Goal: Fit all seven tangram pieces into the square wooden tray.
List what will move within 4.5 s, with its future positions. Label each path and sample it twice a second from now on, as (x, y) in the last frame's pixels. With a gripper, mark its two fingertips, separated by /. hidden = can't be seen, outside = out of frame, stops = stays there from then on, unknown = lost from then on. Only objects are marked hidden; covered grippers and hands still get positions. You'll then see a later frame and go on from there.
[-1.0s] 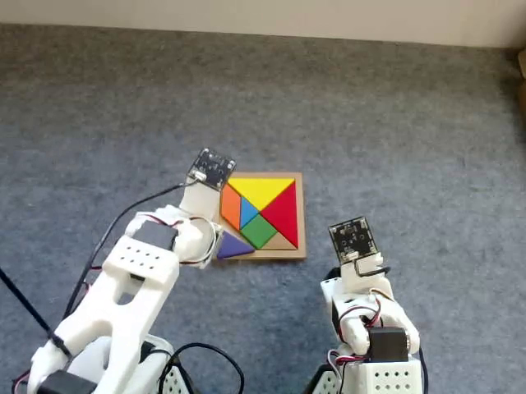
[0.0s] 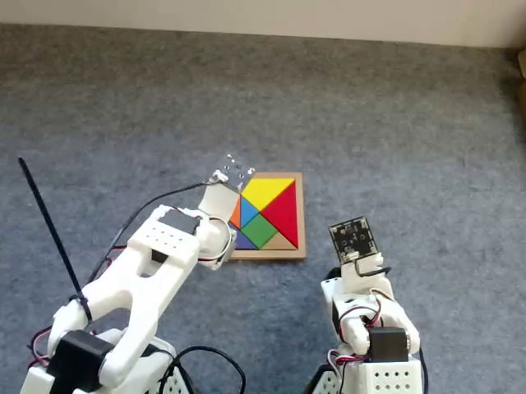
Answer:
left gripper: (209, 236)/(228, 242) (205, 228)/(225, 234) (200, 218)/(221, 224) (198, 209)/(220, 216) (196, 221)/(215, 231) (192, 256)/(203, 270) (183, 269)/(195, 280) (180, 274)/(191, 282) (177, 278)/(188, 283) (174, 281)/(186, 284)
right gripper: (339, 269)/(349, 269) (339, 269)/(349, 269) (339, 269)/(349, 269) (339, 269)/(349, 269) (339, 269)/(349, 269) (340, 268)/(350, 268) (342, 262)/(353, 264) (342, 266)/(353, 268) (342, 273)/(352, 274) (341, 280)/(352, 281)

